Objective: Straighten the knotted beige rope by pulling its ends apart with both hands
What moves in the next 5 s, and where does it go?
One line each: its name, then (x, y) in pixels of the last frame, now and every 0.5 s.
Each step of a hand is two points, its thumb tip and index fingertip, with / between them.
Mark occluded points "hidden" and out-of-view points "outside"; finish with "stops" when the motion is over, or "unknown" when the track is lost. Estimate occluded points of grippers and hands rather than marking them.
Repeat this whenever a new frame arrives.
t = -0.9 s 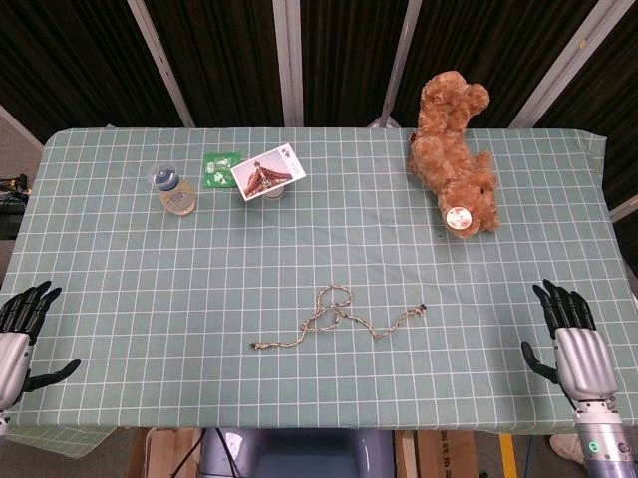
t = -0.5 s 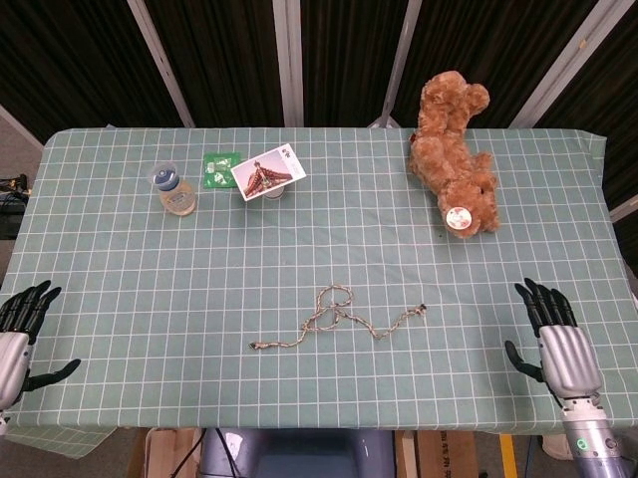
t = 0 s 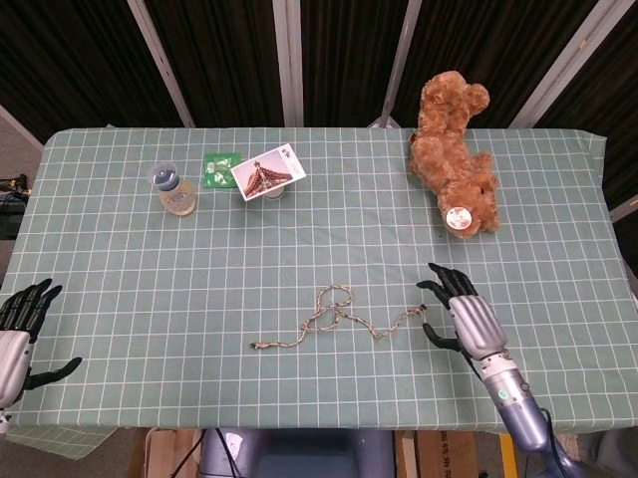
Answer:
left hand: (82, 358)/(62, 286) (83, 357)/(64, 286) (84, 356)/(65, 285) (84, 356)/(65, 285) (84, 356)/(64, 284) (84, 356)/(64, 284) (84, 357)/(65, 285) (111, 356)/(103, 288) (182, 349)/(188, 305) (245, 349)/(253, 324) (265, 354)/(273, 336)
right hand: (424, 325)/(417, 285) (405, 319)/(399, 291) (412, 316)/(409, 299) (409, 319)/(405, 305) (408, 317)/(407, 309) (411, 315)/(411, 307) (411, 317)/(412, 311) (412, 318)/(413, 313) (414, 318)/(415, 313) (417, 316)/(418, 312) (421, 314)/(422, 309)

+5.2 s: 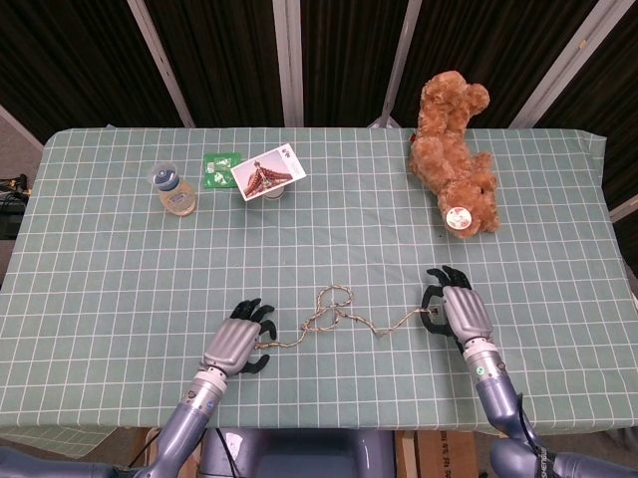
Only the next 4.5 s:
beige rope: (337, 317) (337, 317) (337, 317) (335, 316) (329, 312) (318, 306) (316, 313) (318, 313) (325, 317) (328, 319)
left hand: (267, 356)/(274, 339) (269, 352)/(273, 341) (268, 349)/(271, 344) (249, 337)/(251, 333) (201, 314)/(203, 310) (146, 304)/(148, 299) (133, 312)/(135, 307) (133, 316)/(134, 311) (143, 320)/(145, 315) (138, 337)/(140, 292)
right hand: (423, 313)/(424, 308) (424, 313)/(425, 308) (426, 313)/(427, 308) (439, 309)/(440, 304) (469, 303)/(470, 297) (498, 306)/(499, 300) (503, 309)/(504, 303) (507, 309)/(509, 303) (508, 311)/(510, 305) (515, 313)/(525, 268)

